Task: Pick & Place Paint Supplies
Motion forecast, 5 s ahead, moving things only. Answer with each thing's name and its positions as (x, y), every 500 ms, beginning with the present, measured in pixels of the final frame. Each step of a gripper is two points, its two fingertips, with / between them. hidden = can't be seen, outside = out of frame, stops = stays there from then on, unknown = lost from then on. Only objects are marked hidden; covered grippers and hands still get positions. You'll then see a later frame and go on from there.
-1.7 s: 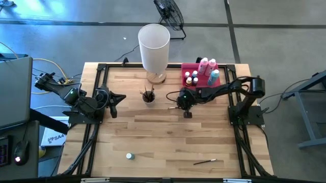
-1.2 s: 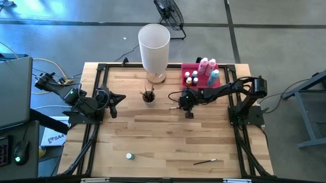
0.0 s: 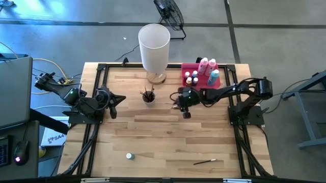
dark-handled paintbrush: (179, 107) (179, 107) (179, 107) (179, 107) (179, 107) (183, 105) (182, 101) (174, 94) (166, 89) stops
robot's left gripper: (126, 97)/(126, 97) (126, 98)/(126, 98) (126, 98)/(126, 98) (126, 98)/(126, 98) (126, 98)/(126, 98) (126, 99)/(126, 99) (126, 99)/(126, 99) (126, 97)/(126, 97) (123, 86)/(126, 89) (138, 83)/(141, 88) (156, 81)/(157, 86)
robot's right gripper: (174, 108)/(174, 104) (171, 109)/(170, 106) (172, 110)/(171, 107) (173, 111)/(172, 109) (174, 111)/(174, 110) (174, 111)/(174, 110) (172, 104)/(172, 104) (163, 92)/(163, 92) (160, 86)/(160, 86) (160, 84)/(160, 83) (160, 83)/(160, 83)

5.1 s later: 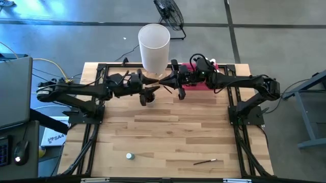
dark-handled paintbrush: (165, 87) (168, 87) (167, 86) (167, 86) (167, 86) (167, 86) (162, 85) (155, 87) (147, 89) (144, 91) (147, 93)
robot's left gripper: (158, 81)/(159, 87) (164, 80)/(164, 86) (165, 83)/(166, 86) (165, 84)/(166, 85) (165, 84)/(166, 84) (165, 84)/(165, 84) (161, 82)/(161, 83) (151, 78)/(152, 79) (147, 84)/(147, 84) (146, 87)/(146, 87) (148, 91)/(149, 91)
robot's right gripper: (159, 82)/(159, 82) (159, 82)/(159, 82) (159, 81)/(159, 81) (159, 81)/(159, 81) (159, 81)/(159, 81) (159, 80)/(159, 80) (167, 77)/(166, 70) (180, 70)/(180, 64) stops

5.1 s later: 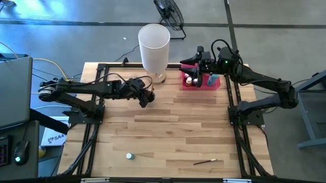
robot's left gripper: (149, 91)/(149, 91) (149, 95)/(149, 95) (148, 93)/(149, 94) (150, 90)/(152, 92) (154, 83)/(155, 86) (139, 91)/(140, 93) (136, 89)/(136, 90) (138, 99)/(138, 100) (138, 103)/(138, 104) stops
robot's right gripper: (180, 69)/(180, 63) (180, 69)/(180, 63) (180, 69)/(180, 63) (180, 69)/(180, 63) (180, 69)/(180, 62) (184, 61)/(186, 55) (187, 75)/(187, 69) (199, 101)/(198, 95) (208, 128)/(212, 125) (216, 159)/(217, 155) (216, 169)/(216, 169)

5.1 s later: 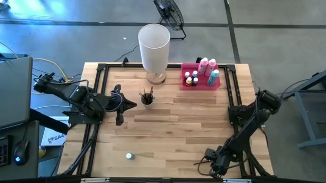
dark-handled paintbrush: (205, 162) (205, 162) (192, 148) (179, 134) (163, 122) (149, 114) (147, 110) stops
robot's left gripper: (137, 104)/(137, 105) (136, 104)/(136, 105) (136, 104)/(136, 105) (136, 104)/(136, 105) (136, 105)/(136, 105) (133, 106)/(133, 107) (132, 109)/(132, 109) (133, 109)/(133, 109) (138, 110)/(138, 110) (140, 111)/(140, 111) (143, 114)/(143, 114)
robot's right gripper: (215, 170)/(215, 170) (212, 167)/(212, 167) (204, 154)/(204, 154) (195, 142)/(195, 142) (177, 125)/(177, 125) (168, 121)/(168, 121) (166, 113)/(166, 113) (168, 104)/(168, 104) (169, 101)/(169, 101) stops

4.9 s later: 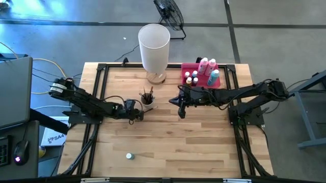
dark-handled paintbrush: (147, 110) (151, 115) (153, 113) stops
robot's left gripper: (142, 113)/(142, 113) (149, 123)/(149, 123) (156, 122)/(156, 122) (152, 119)/(152, 119) (155, 119)/(155, 119) (167, 118)/(167, 118) (161, 112)/(161, 112) (149, 102)/(149, 102) (130, 91)/(130, 91) (120, 87)/(120, 87) (119, 85)/(119, 85)
robot's right gripper: (169, 101)/(169, 101) (170, 101)/(170, 101) (170, 103)/(170, 103) (170, 103)/(170, 103) (170, 103)/(170, 103) (173, 105)/(173, 105) (177, 105)/(177, 105) (177, 108)/(177, 108) (167, 113)/(167, 113) (157, 119)/(157, 119) (151, 120)/(151, 120)

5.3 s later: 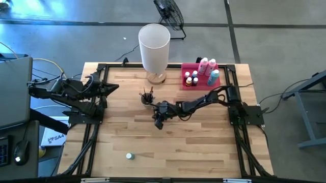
dark-handled paintbrush: (154, 113) (158, 113) (166, 108) (174, 105) (181, 103) (178, 106) (172, 108) (170, 110) (170, 112) stops
robot's right gripper: (152, 117)/(152, 117) (156, 116)/(156, 116) (163, 114)/(163, 114) (169, 98)/(169, 98) (177, 97)/(177, 97) (175, 103)/(175, 103) (173, 98)/(173, 98) (166, 110)/(166, 110) (165, 119)/(165, 119) (170, 119)/(170, 119) (172, 118)/(172, 118)

